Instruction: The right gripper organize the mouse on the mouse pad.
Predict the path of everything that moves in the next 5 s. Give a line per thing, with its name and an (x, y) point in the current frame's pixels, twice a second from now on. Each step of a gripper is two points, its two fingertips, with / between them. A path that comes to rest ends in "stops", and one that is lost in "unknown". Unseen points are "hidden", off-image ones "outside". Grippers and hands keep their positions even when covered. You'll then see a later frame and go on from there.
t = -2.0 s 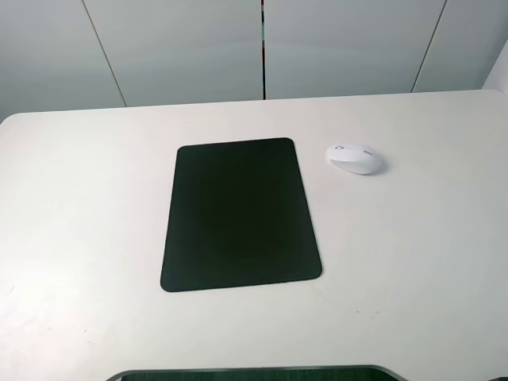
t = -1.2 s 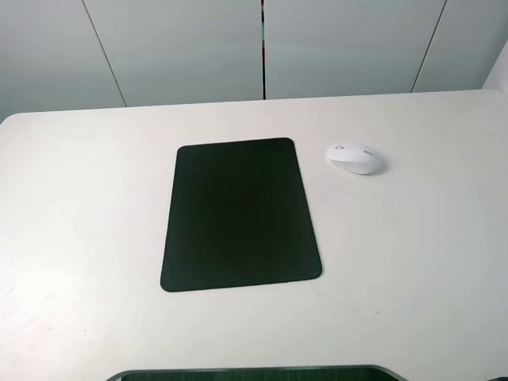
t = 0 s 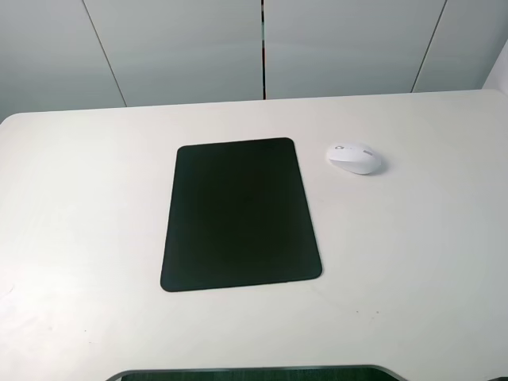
white computer mouse: (354, 160) (354, 160) (354, 160) (354, 160) (354, 160) (354, 160) (354, 160) (354, 159) (356, 158) (355, 157) (353, 142)
right gripper: outside outside outside (382, 143)/(393, 115) (356, 157)/(369, 129) (347, 165)/(360, 137) (346, 174)/(359, 147) (348, 173)/(359, 151) (349, 171)/(359, 154) (347, 171)/(358, 153) (343, 158)/(359, 140)

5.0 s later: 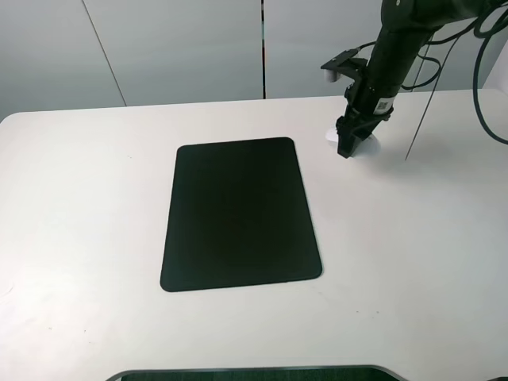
white computer mouse: (352, 141) (307, 154) (262, 159) (248, 172) (243, 187) (242, 198) stops
right gripper: (343, 156)/(359, 139) (288, 168)/(321, 153) (243, 169)/(282, 163) (228, 181)/(268, 176) (224, 195)/(263, 189) (222, 206)/(263, 198) (215, 207)/(270, 197) (209, 180)/(275, 173) (249, 160)/(318, 156) (344, 154)/(401, 152) (445, 154)/(482, 151)

